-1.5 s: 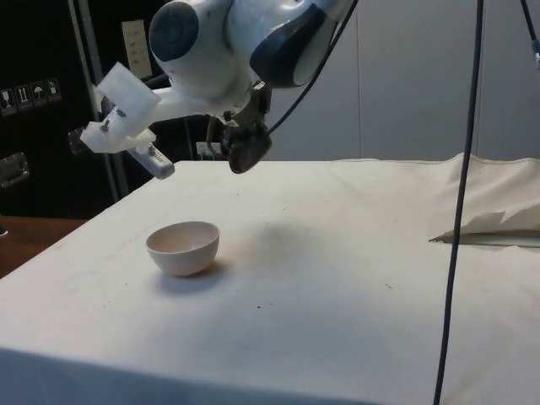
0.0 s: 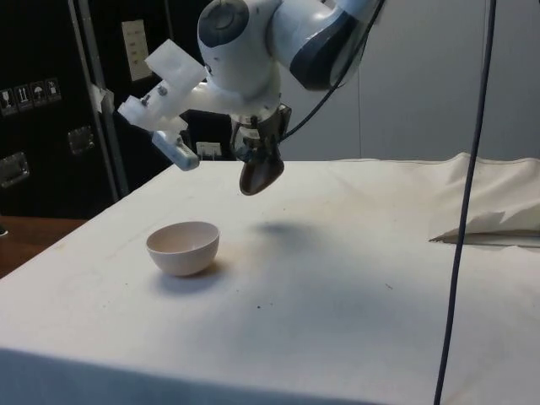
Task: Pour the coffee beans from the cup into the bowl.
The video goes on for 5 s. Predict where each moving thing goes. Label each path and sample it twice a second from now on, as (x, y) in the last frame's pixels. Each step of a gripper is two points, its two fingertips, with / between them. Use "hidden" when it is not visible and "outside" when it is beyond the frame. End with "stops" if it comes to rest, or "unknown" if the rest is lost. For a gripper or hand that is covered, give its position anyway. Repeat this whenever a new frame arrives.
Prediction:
small brown cup: (262, 175) (262, 170) (262, 169) (261, 174) (263, 183) (265, 193) (266, 202) (268, 207) (271, 213) (275, 218) (275, 218)
robot gripper: (270, 169)/(273, 163) (272, 165)/(275, 160) (273, 165)/(276, 159) (274, 170)/(278, 165) (276, 180)/(281, 174) (278, 190)/(284, 185) (281, 200)/(286, 195) (282, 204)/(288, 199) (278, 207)/(293, 198) (267, 204)/(300, 187) (258, 188)/(297, 168)

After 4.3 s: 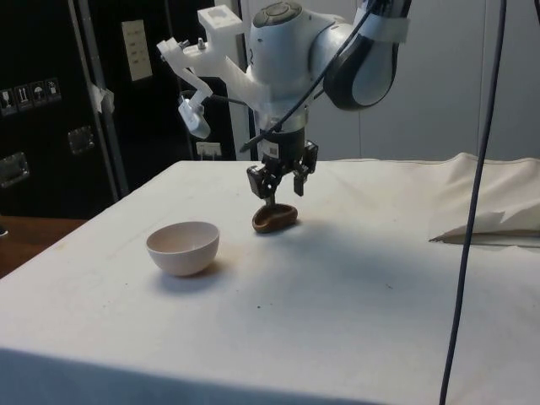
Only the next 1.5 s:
robot gripper: (271, 208)/(300, 195) (262, 197)/(301, 175) (251, 176)/(291, 157) (238, 150)/(278, 130)

